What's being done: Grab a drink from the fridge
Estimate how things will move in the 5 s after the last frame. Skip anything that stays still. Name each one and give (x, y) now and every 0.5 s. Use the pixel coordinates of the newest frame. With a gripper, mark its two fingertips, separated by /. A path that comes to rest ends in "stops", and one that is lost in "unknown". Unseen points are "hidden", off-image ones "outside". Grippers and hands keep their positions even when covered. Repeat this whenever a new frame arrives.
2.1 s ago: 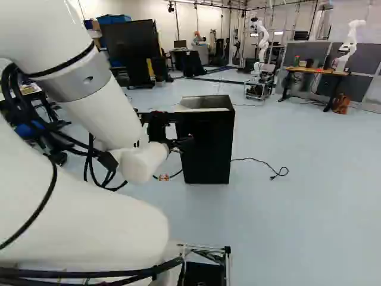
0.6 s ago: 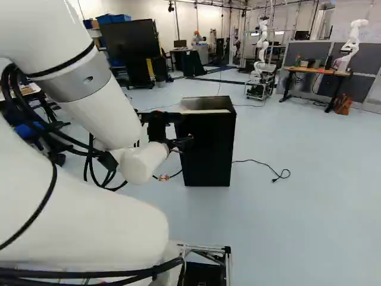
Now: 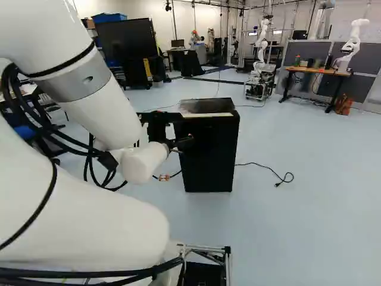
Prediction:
black mini fridge door: (208, 154) (212, 157) (216, 159) (221, 160) (226, 160) stops
robot's right gripper: (165, 135)/(191, 136) (165, 135)/(191, 136) (165, 135)/(191, 136) (165, 135)/(191, 136) (165, 135)/(191, 136) (164, 135)/(191, 136) (162, 132)/(188, 132) (163, 127)/(187, 129) (168, 124)/(190, 128) (176, 124)/(197, 130) (181, 126)/(200, 133)

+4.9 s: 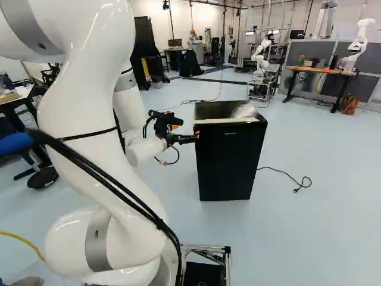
black mini fridge door: (228, 161) (228, 161) (228, 161) (228, 161) (228, 161) (228, 161) (228, 161) (229, 163) (231, 168) (234, 173) (238, 177)
robot's right gripper: (181, 126)/(201, 133) (180, 129)/(199, 136) (182, 131)/(200, 138) (186, 130)/(202, 138) (189, 129)/(205, 138) (193, 128)/(209, 137) (196, 127)/(211, 137) (199, 128)/(214, 138) (204, 133)/(219, 144) (210, 139)/(225, 152) (217, 146)/(233, 161)

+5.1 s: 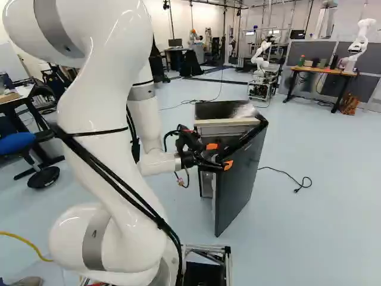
black mini fridge door: (238, 178) (240, 179) (246, 183) (256, 185) (264, 186) (270, 187) (277, 187) (283, 186) stops
robot's right gripper: (218, 147)/(234, 163) (229, 156)/(244, 177) (242, 166)/(255, 192) (259, 170)/(268, 200) (274, 170)/(281, 201) (290, 170)/(295, 202) (305, 168)/(308, 200) (318, 166)/(319, 198) (313, 168)/(316, 200) (294, 159)/(309, 188) (278, 153)/(299, 179)

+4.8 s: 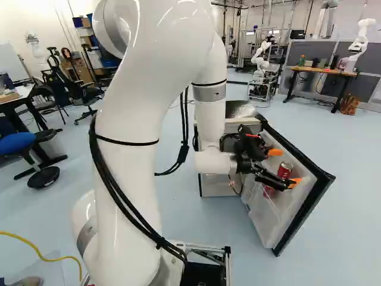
robot's right gripper: (284, 155)/(302, 182) (268, 151)/(292, 174) (256, 148)/(283, 168) (244, 147)/(273, 163) (230, 144)/(258, 155) (220, 143)/(245, 149) (214, 147)/(239, 152) (211, 150)/(234, 154) (211, 150)/(232, 153) (211, 150)/(231, 152) (211, 149)/(230, 151)

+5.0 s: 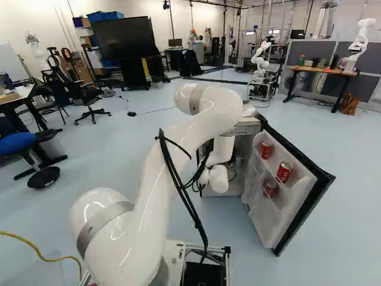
robot's right gripper: (211, 149)/(230, 151) (211, 146)/(229, 147) (211, 144)/(229, 143) (211, 144)/(228, 143) (212, 145)/(228, 144) (212, 145)/(229, 144) (213, 145)/(229, 143) (213, 146)/(229, 144) (213, 145)/(228, 142) (217, 143)/(224, 142) (218, 141)/(223, 140)

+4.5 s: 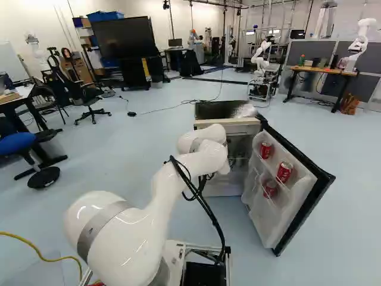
robot's right gripper: (217, 143)/(224, 142) (218, 141)/(223, 140) (218, 142)/(224, 141) (218, 145)/(224, 145) (218, 149)/(224, 149) (219, 152)/(225, 152) (219, 154)/(225, 155) (219, 156)/(226, 156) (219, 156)/(226, 157) (219, 151)/(226, 152) (219, 146)/(227, 146)

